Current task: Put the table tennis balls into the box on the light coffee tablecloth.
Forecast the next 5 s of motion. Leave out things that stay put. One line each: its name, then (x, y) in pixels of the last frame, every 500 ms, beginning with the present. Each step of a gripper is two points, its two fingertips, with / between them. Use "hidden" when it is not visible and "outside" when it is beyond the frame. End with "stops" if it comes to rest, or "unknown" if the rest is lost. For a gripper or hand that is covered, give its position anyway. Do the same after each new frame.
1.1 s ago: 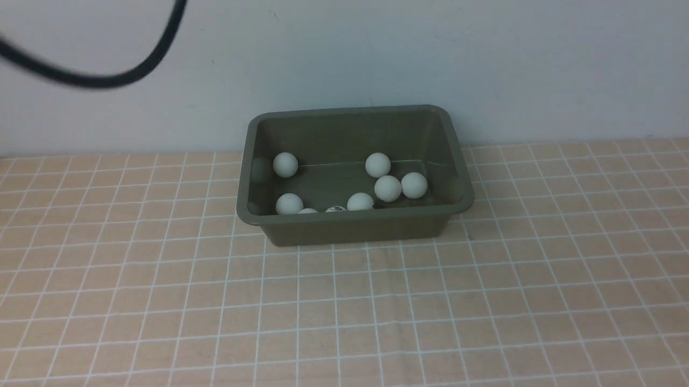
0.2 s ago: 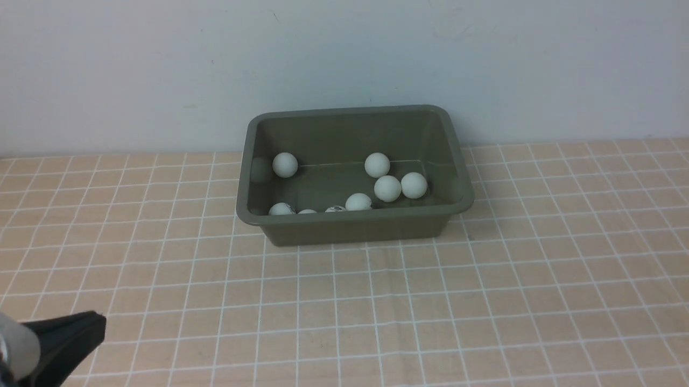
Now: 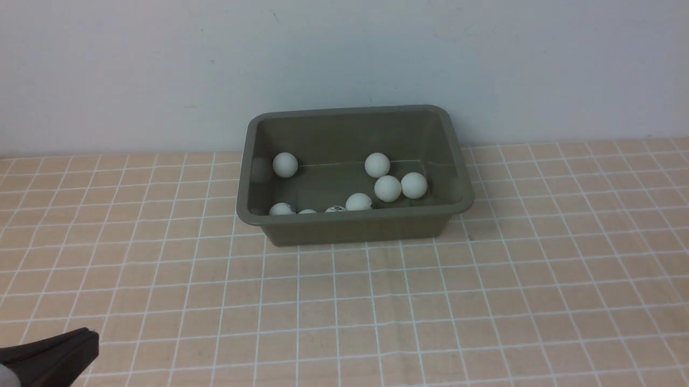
robot's left gripper: (91, 344)/(91, 344) (91, 369)/(91, 369) outside outside stops

